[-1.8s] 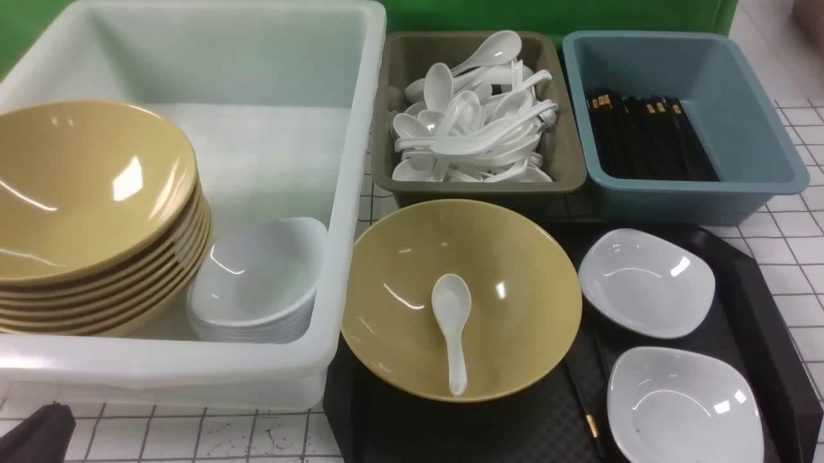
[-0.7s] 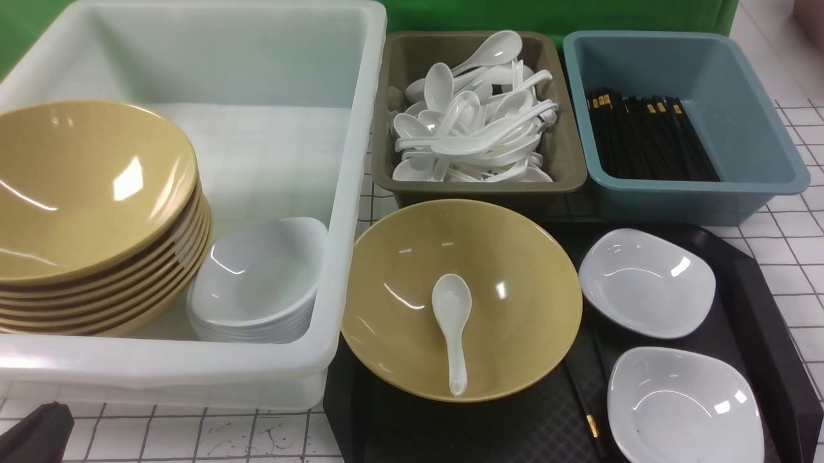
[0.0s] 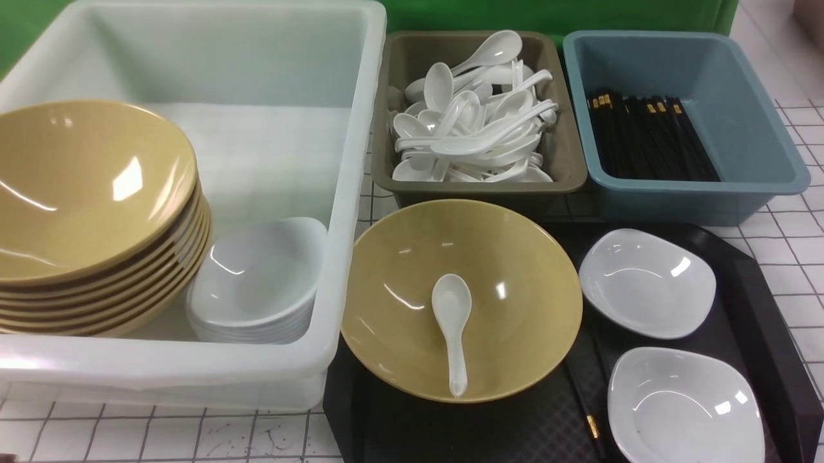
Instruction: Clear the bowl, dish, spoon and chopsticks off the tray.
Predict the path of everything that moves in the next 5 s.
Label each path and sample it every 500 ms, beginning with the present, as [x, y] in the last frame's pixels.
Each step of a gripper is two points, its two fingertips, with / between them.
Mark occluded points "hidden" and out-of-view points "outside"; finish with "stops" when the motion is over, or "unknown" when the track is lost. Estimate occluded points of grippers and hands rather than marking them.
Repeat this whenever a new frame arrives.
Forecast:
white soup spoon: [452, 327] [452, 327] [452, 327] [452, 327] [455, 328] [493, 235] [501, 138] [489, 117] [488, 118] hidden hidden
large tan bowl: [461, 301] [461, 301] [461, 301] [461, 301] [461, 301] [461, 301] [461, 301] [471, 313] [487, 333] [542, 365] [546, 368]
robot's left gripper: outside outside [170, 137]/[171, 137] [421, 254]/[432, 262] [440, 325]/[480, 364] [491, 303]/[493, 304] [522, 60]/[529, 64] [452, 119]/[505, 146] [524, 371]/[546, 392] [465, 241]/[510, 283] [463, 298]/[488, 323]

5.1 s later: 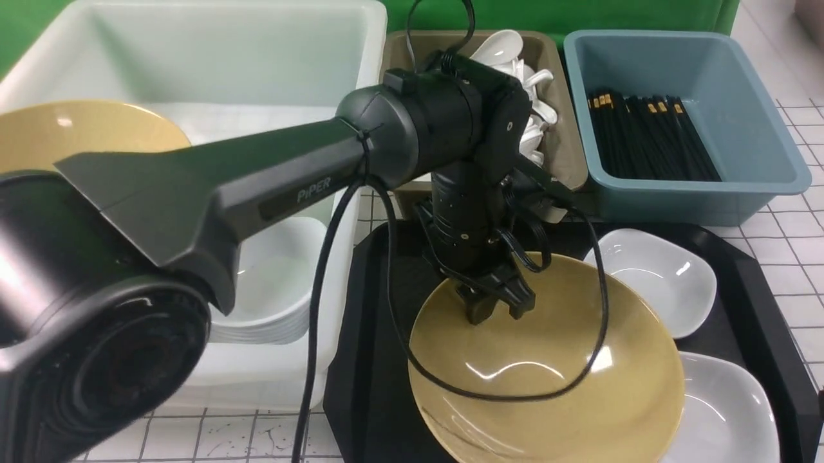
large tan bowl: [546, 368] [489, 257] [294, 224] [98, 191] [63, 182] stops
small white dish: [699, 415] [704, 414] [704, 414] [704, 414] [704, 414] [698, 413] [668, 390] [608, 317] [415, 270] [260, 241] [256, 271]
robot's left gripper: [466, 301]/[480, 316] [415, 144]/[417, 146] outside outside outside outside outside outside outside stops
robot's right gripper: outside outside [819, 410]/outside [785, 430]/[798, 426] [727, 452]/[777, 449] [753, 462]/[809, 460] [709, 422]/[737, 425] [679, 227]/[687, 226] [339, 183]/[347, 180] [313, 201]/[329, 196] [357, 147]/[404, 127]

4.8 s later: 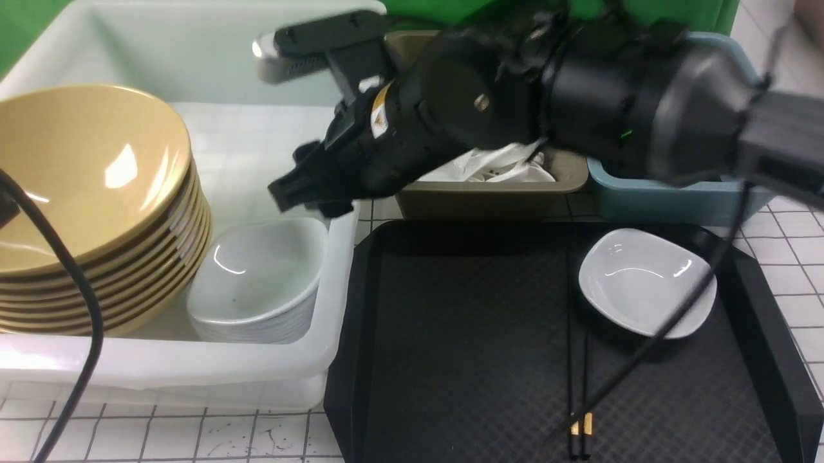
small white dish: [646, 283] [646, 283] [646, 283] [639, 283] [633, 262] [565, 245] [407, 255] [259, 265] stops
black chopstick with gold band: [586, 355] [586, 355] [586, 355] [586, 355] [587, 355] [587, 355] [587, 355] [587, 355] [587, 355] [590, 355] [624, 333]
robot's left gripper: outside outside outside outside outside outside outside outside outside [18, 157]/[18, 157] [17, 156]/[18, 156]
robot's right gripper: [307, 192]/[352, 175] [618, 249]/[663, 248] [674, 315]/[715, 332] [666, 302]/[694, 313] [696, 254]/[704, 254] [555, 121]/[563, 121] [321, 194]/[330, 193] [315, 206]/[355, 192] [579, 353]/[617, 338] [586, 389]/[612, 381] [608, 400]/[616, 397]

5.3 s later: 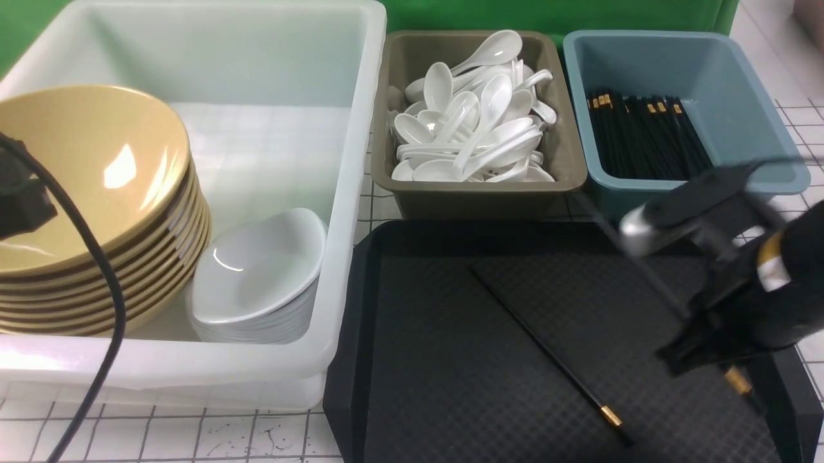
black chopstick with gold band: [551, 355] [551, 355] [551, 355] [551, 355] [551, 355] [579, 310] [661, 176] [678, 98] [668, 136] stops
black chopstick with gold band: [669, 302] [703, 75] [662, 102] [675, 139] stops
robot's left gripper: [18, 158]/[18, 158] [21, 159]/[21, 159] [24, 160]/[24, 160] [27, 163]/[27, 163] [32, 170]/[32, 170] [36, 172]/[36, 172] [30, 173]/[30, 173] [32, 173]/[32, 173] outside outside [32, 315]/[32, 315]
robot's right gripper: [695, 343]/[703, 338] [702, 55]/[711, 53] [651, 138]/[659, 137] [624, 120]/[658, 117] [565, 395]/[594, 373] [589, 409]/[604, 399] [635, 240]/[643, 234] [680, 116]/[687, 115] [669, 105]/[702, 103] outside outside

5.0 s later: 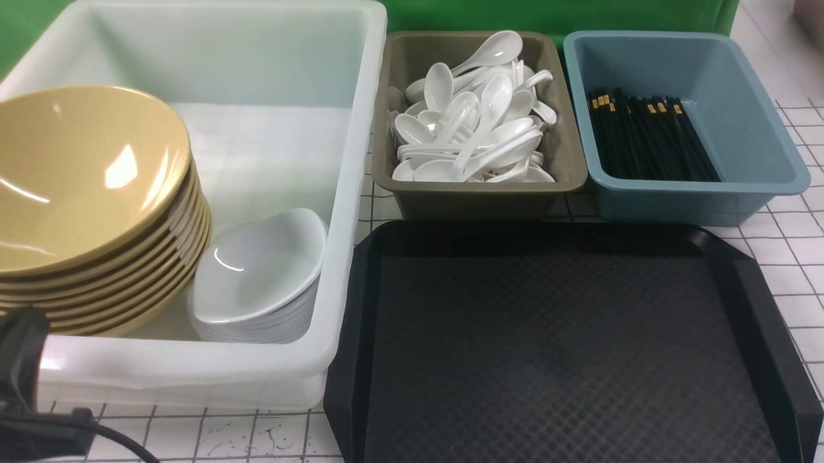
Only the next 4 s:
robot's left gripper: [36, 321]/[36, 321] [54, 356]/[54, 356] [57, 360]/[57, 360] [57, 361]/[57, 361] [54, 373]/[54, 373] [73, 419]/[73, 419] [62, 417]/[62, 417] stops

